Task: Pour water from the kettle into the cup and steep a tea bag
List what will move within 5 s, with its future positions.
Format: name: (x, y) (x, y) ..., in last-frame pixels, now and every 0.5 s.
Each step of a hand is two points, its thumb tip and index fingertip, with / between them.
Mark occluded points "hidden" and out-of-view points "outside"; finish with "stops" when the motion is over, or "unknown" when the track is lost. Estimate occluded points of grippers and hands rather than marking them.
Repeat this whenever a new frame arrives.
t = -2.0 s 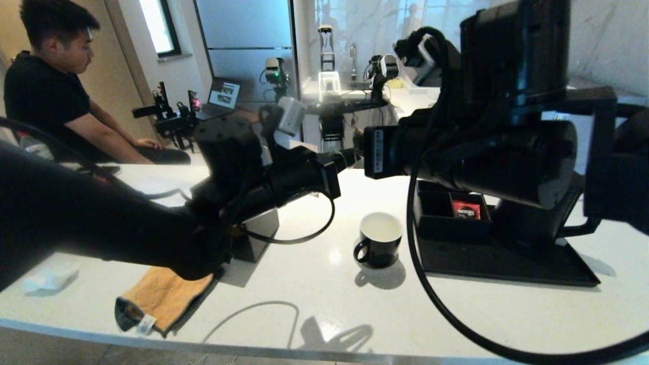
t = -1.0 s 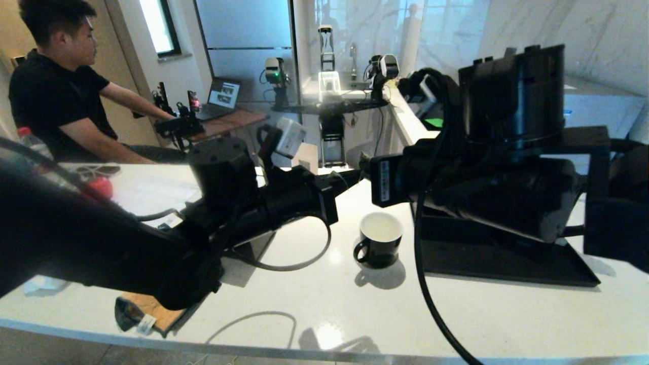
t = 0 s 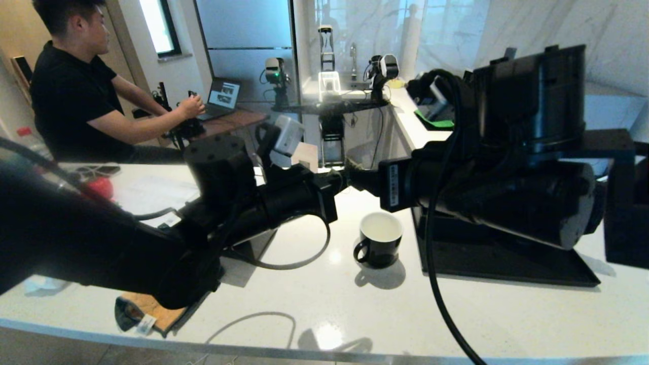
tea bag: (355, 173) (357, 189) (360, 203) (347, 212) (328, 230) (355, 256) (360, 258) (330, 232) (316, 213) (319, 215) (322, 217)
hand on the right: (193, 96)/(200, 97) (194, 96)/(201, 98) (195, 96)/(202, 99) (193, 92)/(200, 94) (197, 77)/(204, 78) (211, 65)/(217, 65) (220, 70)/(227, 67) (227, 71)/(234, 68) (224, 67)/(231, 64) (228, 70)/(236, 67) (232, 73)/(240, 71)
hand on the left: (166, 111)/(172, 116) (167, 111)/(173, 116) (169, 112)/(175, 117) (170, 112)/(176, 118) (174, 113)/(180, 117) (183, 117)/(189, 121) stops
robot's right gripper: (385, 167) (393, 184) (398, 190) (409, 204) (413, 201) (421, 176) (461, 156) (528, 122) (619, 142) outside outside

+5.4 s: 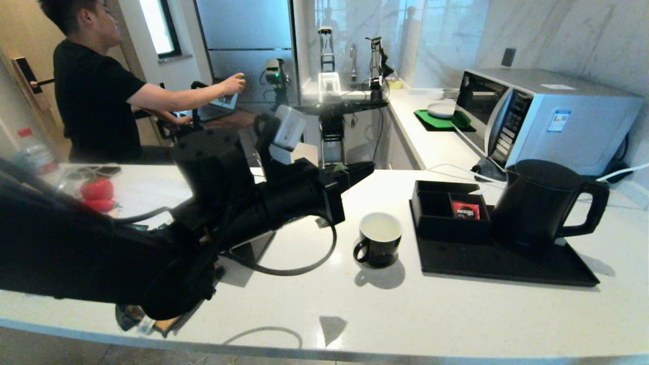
tea bag: (324, 219) (334, 215) (343, 211) (365, 216) (388, 232) (375, 229) (373, 234) (376, 235) (380, 233) (382, 226) (380, 233)
hand on the right: (235, 76)/(243, 74) (234, 75)/(242, 73) (232, 73)/(240, 71) (230, 71)/(238, 69) (227, 72)/(235, 70) (230, 80)/(238, 77) (229, 86)/(237, 83) (228, 89)/(236, 86) (235, 92)/(242, 89) (238, 91)/(245, 88) (240, 93)/(249, 89)
robot's left gripper: (361, 168) (363, 170) (372, 161) (389, 151) (396, 155) (395, 173) (392, 186) (392, 192) (391, 177) (390, 163) (388, 181)

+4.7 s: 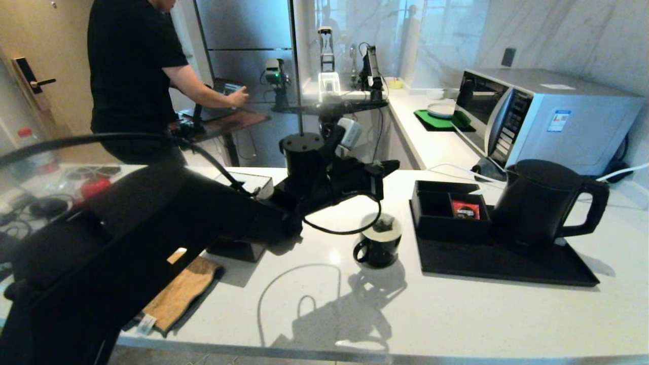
tea bag: (382, 223) (379, 238) (378, 241) (379, 237) (376, 230) (375, 231) (376, 238) (377, 241) (379, 236) (373, 223) (356, 204)
hand on the right: (238, 90)/(246, 87) (242, 94)/(250, 90) (245, 96)/(253, 92) (246, 95)/(254, 91) (246, 91)/(254, 88) (237, 79)/(244, 76) (229, 66)/(236, 63) (229, 63)/(237, 60) (231, 66)/(240, 64) (233, 69)/(241, 67) (237, 73)/(245, 72)
robot's left gripper: (390, 164) (387, 190) (386, 200) (387, 187) (388, 167) (387, 168) (387, 192) (386, 201) (386, 184) (380, 158) (360, 134)

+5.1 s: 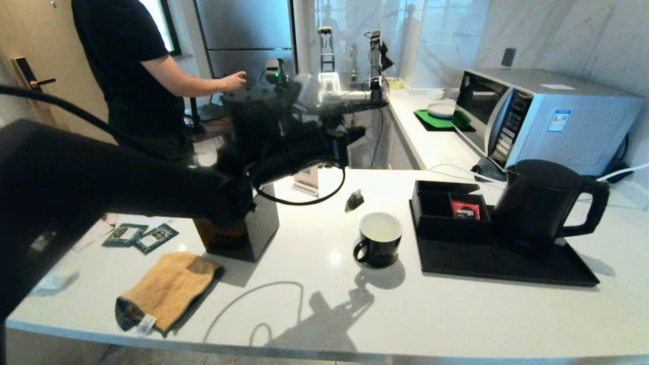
tea bag: (354, 201) (310, 178) (289, 174) (267, 173) (253, 175) (241, 173) (235, 182) (235, 186) hidden hidden hidden
hand on the right: (237, 74)/(245, 73) outside outside (244, 76)/(253, 75) (243, 74)/(251, 72) (239, 69)/(247, 67) (233, 66)/(241, 63) (235, 71)/(243, 68) (240, 78)/(248, 75) (244, 83)/(252, 79) (247, 87)/(255, 83)
robot's left gripper: (355, 130) (312, 110) (285, 107) (259, 109) (243, 111) (235, 116) (234, 130) (233, 133) (235, 146) stops

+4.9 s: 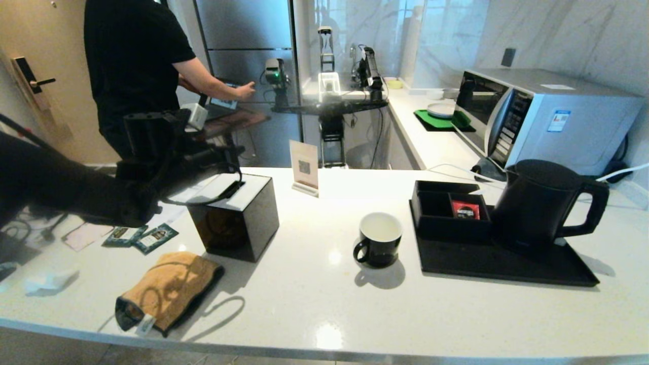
hand on the right: (246, 86)/(255, 82) (249, 89)/(257, 85) (251, 91)/(260, 88) (252, 91)/(260, 88) (253, 90)/(261, 86) (252, 87)/(259, 83) (239, 72)/(246, 69) (233, 63)/(240, 59) (234, 64)/(241, 60) (238, 67)/(245, 63) (243, 70)/(250, 66)
hand on the left: (202, 89)/(206, 95) (206, 92)/(210, 97) (209, 93)/(213, 98) (211, 94)/(215, 99) (211, 94)/(215, 99) (208, 92)/(212, 97) (195, 86)/(199, 92) (186, 83)/(190, 89) (187, 82)/(191, 89) (191, 83)/(195, 89) (196, 84)/(200, 90)
robot's left gripper: (234, 148) (234, 149) (234, 149) (234, 148) (233, 151) (233, 153) (233, 152) (232, 151) (229, 145) (225, 138) (217, 131)

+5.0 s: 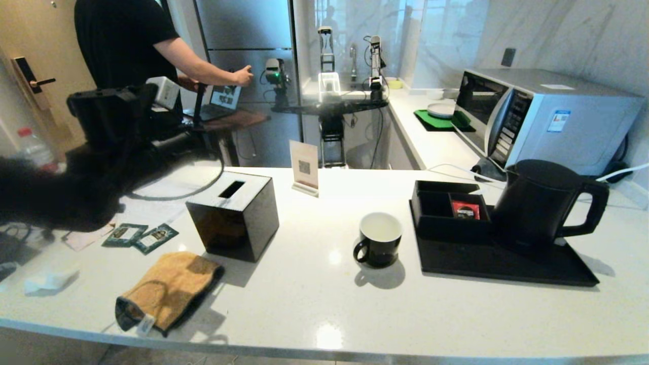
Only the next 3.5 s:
robot's left gripper: (217, 131) (190, 127) (137, 148) (111, 166) (73, 238) (36, 343) outside outside

